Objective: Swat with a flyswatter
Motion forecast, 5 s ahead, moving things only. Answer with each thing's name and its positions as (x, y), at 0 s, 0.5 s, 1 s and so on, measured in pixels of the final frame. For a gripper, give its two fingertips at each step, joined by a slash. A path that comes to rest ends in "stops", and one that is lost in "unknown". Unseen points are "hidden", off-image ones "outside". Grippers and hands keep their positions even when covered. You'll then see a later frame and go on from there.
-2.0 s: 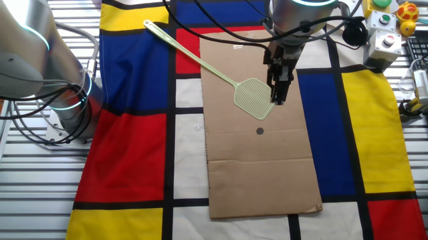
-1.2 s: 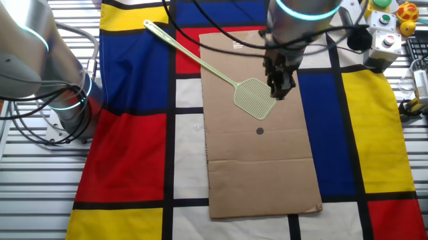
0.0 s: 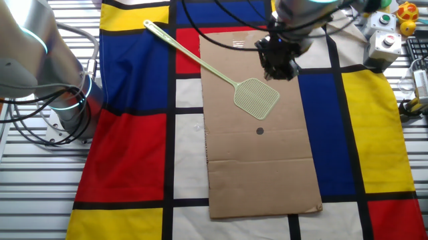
gripper: (268, 78)/(268, 78) (261, 76)/(261, 76) (261, 76)/(261, 76) (262, 76)/(262, 76) (261, 76)/(261, 76) (261, 76)/(261, 76) (260, 73)/(260, 73) (233, 57)/(240, 56) (224, 50)/(231, 48) stops

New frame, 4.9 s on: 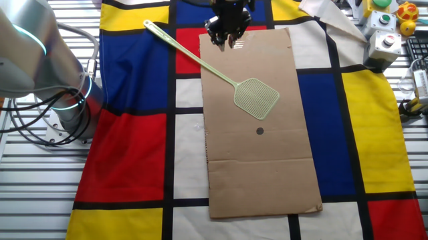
gripper: (224, 50)/(230, 47) (224, 50)/(230, 47) (223, 50)/(229, 47) (205, 51)/(216, 45) (203, 55)/(214, 49) (203, 56)/(214, 50) (203, 56)/(213, 50) (203, 56)/(213, 50) (201, 55)/(210, 48) (197, 56)/(207, 49) (195, 58)/(204, 51)

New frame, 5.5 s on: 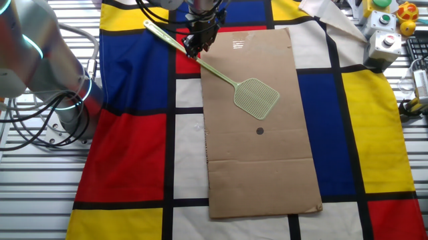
light green flyswatter: (219, 74) (219, 74) (219, 74) (219, 74) (217, 76) (215, 79) (219, 75) (226, 74) (232, 77) (233, 85) (234, 88)
gripper: (196, 59)/(205, 52) (193, 60)/(202, 53) (192, 60)/(201, 53) (192, 61)/(201, 54) (193, 61)/(200, 56) (195, 56)/(198, 55) (199, 52)/(201, 51) (207, 52)/(209, 51) (212, 54)/(214, 53) (213, 59)/(216, 58) (215, 62)/(217, 61)

